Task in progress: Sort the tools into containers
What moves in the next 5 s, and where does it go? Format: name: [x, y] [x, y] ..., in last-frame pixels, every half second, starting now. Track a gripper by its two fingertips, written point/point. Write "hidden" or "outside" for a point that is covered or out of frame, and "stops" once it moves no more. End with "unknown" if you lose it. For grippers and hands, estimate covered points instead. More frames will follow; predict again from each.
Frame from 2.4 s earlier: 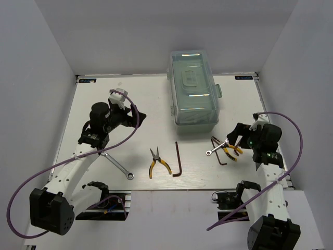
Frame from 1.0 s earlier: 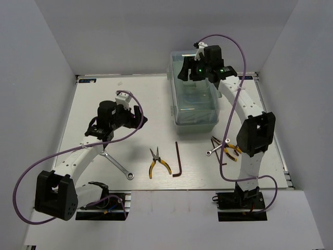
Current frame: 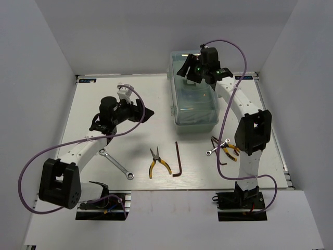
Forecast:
robot's left gripper: [142, 109]/[153, 112] [153, 82]/[162, 85] [175, 82]/[178, 83] [179, 79]/[184, 80] [183, 77]/[190, 78] [187, 76]/[194, 76] [187, 74]/[194, 73] [188, 76]/[191, 75] [189, 75]/[191, 74] [186, 71]/[188, 70] [181, 69]/[183, 68]
robot's right gripper: [177, 74]/[186, 78] [178, 73]/[186, 78] [179, 73]/[186, 77] [180, 73]/[186, 77] [181, 72]/[187, 76] [185, 67]/[193, 73] [216, 77]/[226, 83] [223, 92]/[232, 99] [228, 98]/[235, 104] [224, 97]/[226, 100] [216, 93]/[216, 93]

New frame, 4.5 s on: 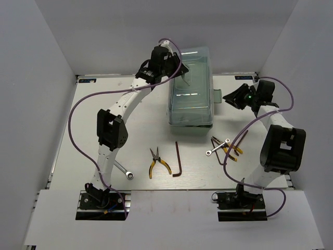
green toolbox with clear lid: [191, 92] [189, 91] [188, 91] [187, 91] [186, 90] [186, 90] [185, 89] [185, 89] [184, 88] [183, 87] [181, 87]
robot's left gripper: [186, 71]/[188, 70] [181, 69]/[183, 68] [179, 69]/[181, 69] [176, 70]/[180, 68] [157, 71]/[169, 69] [149, 119]/[155, 117] [164, 120]/[167, 119] [165, 122]/[168, 120] [163, 124]/[166, 122] [151, 130]/[155, 128] [143, 134]/[147, 132]
robot's right gripper: [224, 97]/[226, 100] [216, 93]/[216, 93] [207, 89]/[207, 89] [207, 88]/[207, 88] [207, 87]/[207, 87] [205, 86]/[205, 86] [205, 84]/[205, 84] [199, 87]/[199, 87] [195, 85]/[195, 85] [189, 85]/[189, 85] [180, 85]/[180, 85]

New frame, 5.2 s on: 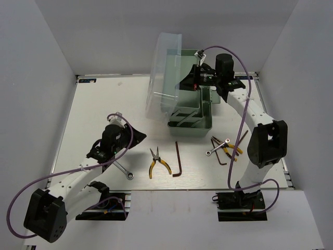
green toolbox with clear lid: [180, 86] [179, 87] [173, 90] [168, 95] stops
robot's left gripper: [142, 137]/[146, 135] [141, 138]/[145, 135] [141, 138]/[145, 136] [138, 137]/[145, 135] [148, 125]/[148, 125] [138, 138]/[147, 142] [137, 137]/[146, 141] [137, 137]/[146, 141] [137, 137]/[146, 142] [135, 140]/[144, 142] [127, 153]/[138, 150]
robot's right gripper: [175, 87]/[175, 87] [164, 95]/[164, 95] [166, 97]/[166, 97] [194, 95]/[203, 90] [226, 149]/[227, 149] [217, 159]/[218, 152] [218, 153]/[216, 146] [219, 150]/[217, 144] [219, 149]/[216, 144] [220, 149]/[219, 148] [218, 147]/[218, 146]

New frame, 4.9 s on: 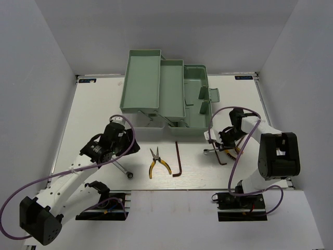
small silver wrench: [216, 149] [214, 134] [202, 102] [193, 115] stops
large silver wrench: [116, 164] [116, 164] [116, 164] [116, 164] [116, 164] [117, 163] [117, 162] [124, 161] [132, 157] [143, 152] [169, 133]
robot's left gripper: [129, 149]/[139, 147] [122, 156]/[133, 151] [118, 163]/[130, 157] [118, 169]/[129, 162] [117, 169]/[126, 161] [114, 165]/[119, 161] [116, 163]/[118, 162] [120, 155]/[122, 154] [131, 153]/[134, 153] [143, 152]/[145, 153] [167, 134]/[169, 134]
robot's right gripper: [219, 150]/[219, 149] [216, 137]/[216, 136] [202, 103]/[202, 102] [193, 104]/[201, 100] [208, 116]/[213, 114] [213, 118]/[218, 117] [217, 118]/[223, 116] [216, 119]/[226, 116] [218, 118]/[228, 115] [218, 118]/[229, 116] [221, 119]/[232, 117]

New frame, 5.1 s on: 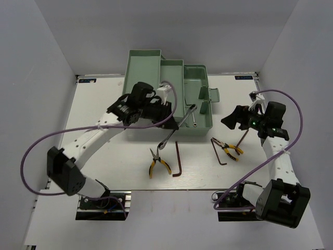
large silver wrench: [177, 127] [200, 97] [195, 102] [191, 112] stops
yellow-handled pliers: [228, 148] [228, 148] [228, 148] [228, 148] [228, 148] [228, 148] [228, 148] [227, 147] [224, 144] [220, 148] [216, 143]
brown hex key: [240, 143] [240, 143] [240, 143] [240, 143] [240, 143] [240, 143] [240, 143] [239, 143] [235, 144] [230, 148] [228, 150]
robot's left gripper: [177, 127]/[178, 127] [200, 97]/[202, 97] [196, 99]/[198, 99] [200, 100]/[209, 102] [151, 148]/[162, 152] [142, 162]/[152, 164] [141, 162]/[152, 164] [139, 165]/[150, 167] [137, 170]/[148, 171] stops
robot's right gripper: [222, 119]/[234, 118] [231, 121]/[245, 121] [235, 121]/[249, 122] [227, 140]/[233, 136] [230, 149]/[235, 142] [233, 143]/[236, 137] [229, 150]/[231, 144] [228, 147]/[228, 146] [225, 143]/[225, 142] [220, 145]/[221, 144] [218, 142]/[218, 140]

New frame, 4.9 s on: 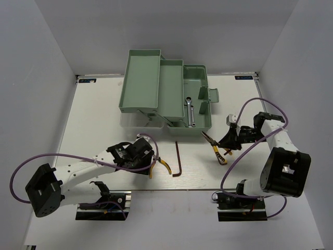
yellow-handled pliers: [217, 146] [213, 133] [201, 114] [178, 91] [173, 102] stops
yellow-handled pliers: [159, 162] [159, 162] [159, 162] [159, 162] [159, 162] [158, 162] [159, 163] [172, 146] [180, 108] [173, 94] [171, 95]
robot's left gripper: [138, 170]/[149, 172] [139, 170]/[150, 172] [140, 171]/[150, 173] [141, 169]/[151, 171] [145, 165]/[155, 168] [148, 164]/[155, 166] [152, 165]/[153, 166] [172, 146]/[174, 147] [179, 104]/[181, 104] [166, 92]/[168, 93] [165, 90]/[177, 93]
robot's right gripper: [218, 145]/[218, 144] [214, 132]/[215, 131] [201, 112]/[201, 111] [178, 89]/[179, 89] [171, 98]/[177, 94] [195, 102]/[202, 99] [207, 119]/[221, 113] [228, 135]/[228, 135] [230, 137]/[235, 136] [227, 138]/[239, 136] [225, 143]/[229, 142]

